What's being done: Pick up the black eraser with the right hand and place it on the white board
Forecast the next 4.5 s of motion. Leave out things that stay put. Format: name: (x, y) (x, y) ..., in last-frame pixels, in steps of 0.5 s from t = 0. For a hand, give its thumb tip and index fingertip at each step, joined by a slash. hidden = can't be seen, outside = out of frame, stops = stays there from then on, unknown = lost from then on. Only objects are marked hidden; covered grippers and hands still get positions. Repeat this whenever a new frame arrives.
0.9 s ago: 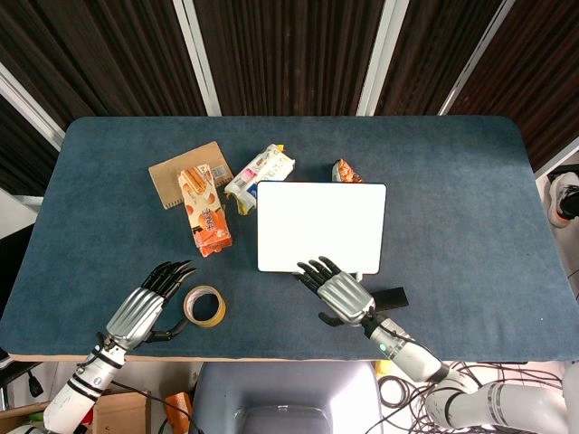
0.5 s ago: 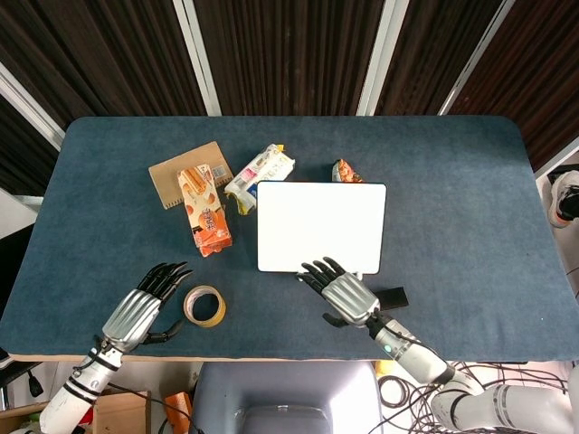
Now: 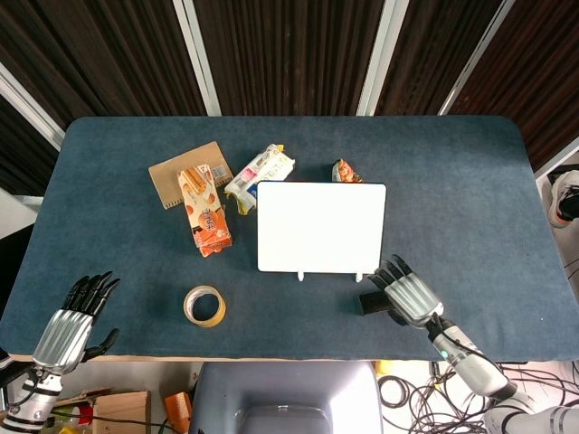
black eraser: (384, 301) (384, 301) (384, 302) (383, 301) (377, 296) (349, 259) (330, 228) (333, 223) stops
left robot hand: (118, 329)/(119, 279) (113, 329)/(115, 280) (112, 328)/(113, 279) (111, 328)/(111, 278) (111, 328)/(111, 278) (107, 328)/(106, 278) (104, 328)/(102, 278) (103, 328)/(102, 278) (92, 330)/(87, 279) (76, 337)/(70, 287)
right robot hand: (388, 310)/(368, 277) (394, 314)/(377, 282) (388, 312)/(374, 286) (386, 311)/(373, 285) (380, 306)/(368, 281) (351, 269)/(339, 246) (332, 239)/(320, 217) (334, 235)/(316, 201) (344, 250)/(321, 213) (431, 298)/(427, 251)

